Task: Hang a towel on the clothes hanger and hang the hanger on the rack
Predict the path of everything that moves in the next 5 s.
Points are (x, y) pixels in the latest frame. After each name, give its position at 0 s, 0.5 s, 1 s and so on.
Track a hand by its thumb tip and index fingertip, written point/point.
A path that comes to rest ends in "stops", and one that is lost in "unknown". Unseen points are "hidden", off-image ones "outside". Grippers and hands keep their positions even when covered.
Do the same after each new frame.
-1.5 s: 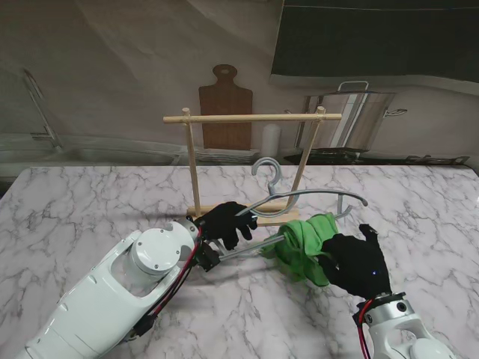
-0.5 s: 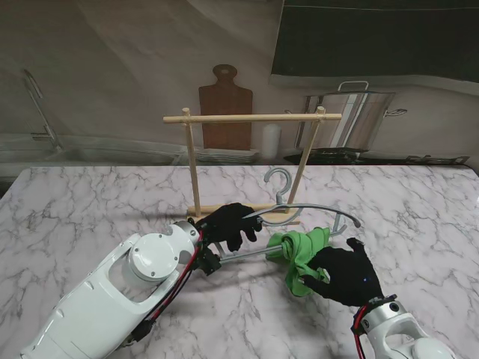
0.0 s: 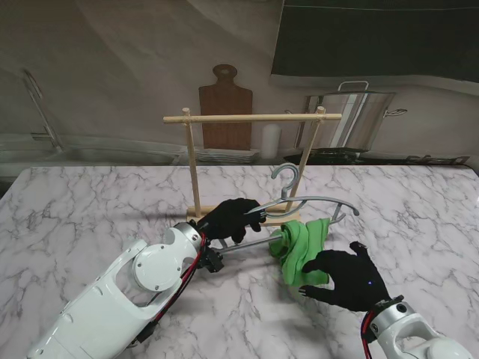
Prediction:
gray plastic clothes hanger: (287, 214) (287, 221) (288, 228) (292, 231) (296, 231) (297, 232) (297, 232) (298, 232) (303, 233) (309, 225) (310, 206)
green towel: (302, 250) (302, 255) (301, 260) (305, 264) (308, 265) (311, 269) (313, 275) (315, 274) (318, 273) (323, 267) (324, 252)
left black-gloved robot hand: (262, 215)/(262, 211) (264, 222)/(264, 215) (265, 230)/(265, 220) (270, 234)/(269, 222) (273, 234)/(272, 221) (273, 233)/(274, 221) (273, 231)/(276, 219) (273, 231)/(277, 209) (276, 236)/(278, 193) (254, 228)/(255, 191) (211, 218)/(208, 196)
right black-gloved robot hand: (300, 290)/(303, 270) (310, 271)/(316, 239) (321, 252)/(328, 207) (309, 242)/(317, 202) (294, 236)/(302, 211) (289, 233)/(299, 217) (290, 231)/(301, 219) (293, 230)/(303, 216) (298, 228)/(306, 212) (306, 219)/(314, 203) (310, 202)/(319, 185)

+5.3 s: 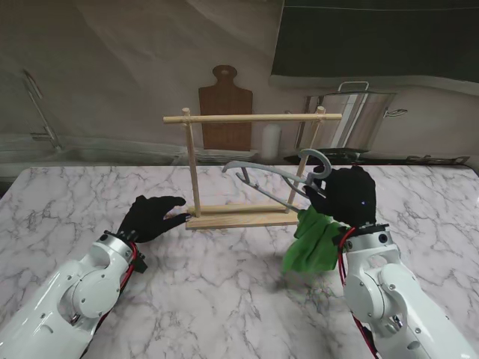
gray plastic clothes hanger: (303, 193) (297, 174) (291, 159) (284, 150) (280, 159) (292, 161) (310, 165) stops
green towel: (316, 241) (305, 222) (296, 208) (288, 199) (282, 207) (291, 209) (315, 214) (315, 218) (317, 221) (311, 226) (302, 228)
left black-gloved robot hand: (191, 218)/(186, 201) (183, 220)/(177, 205) stops
right black-gloved robot hand: (304, 188)/(314, 172) (293, 168)/(300, 150) (287, 152)/(294, 136) (281, 143)/(288, 128) (274, 153)/(284, 140) (276, 156)/(294, 141) (312, 159)/(333, 146) (311, 160)/(331, 137) (309, 157)/(329, 121) (287, 162)/(304, 118) (259, 188)/(269, 139)

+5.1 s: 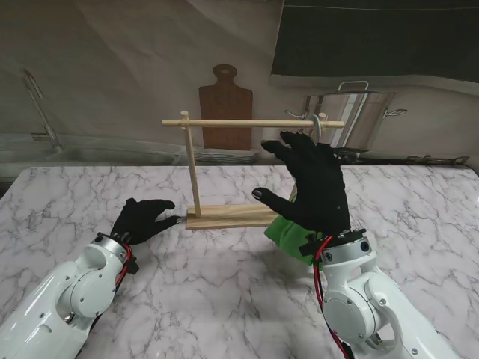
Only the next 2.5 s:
green towel: (301, 229) (297, 210) (305, 205) stops
left black-gloved robot hand: (182, 220)/(175, 205) (183, 220)/(176, 206) (185, 218)/(179, 204) (191, 216)/(189, 201) (197, 217)/(196, 202) (198, 213)/(196, 199)
right black-gloved robot hand: (254, 193)/(262, 144) (255, 218)/(259, 172) (243, 237)/(245, 192) (244, 232)/(242, 198) (259, 226)/(259, 202) (263, 219)/(262, 197)

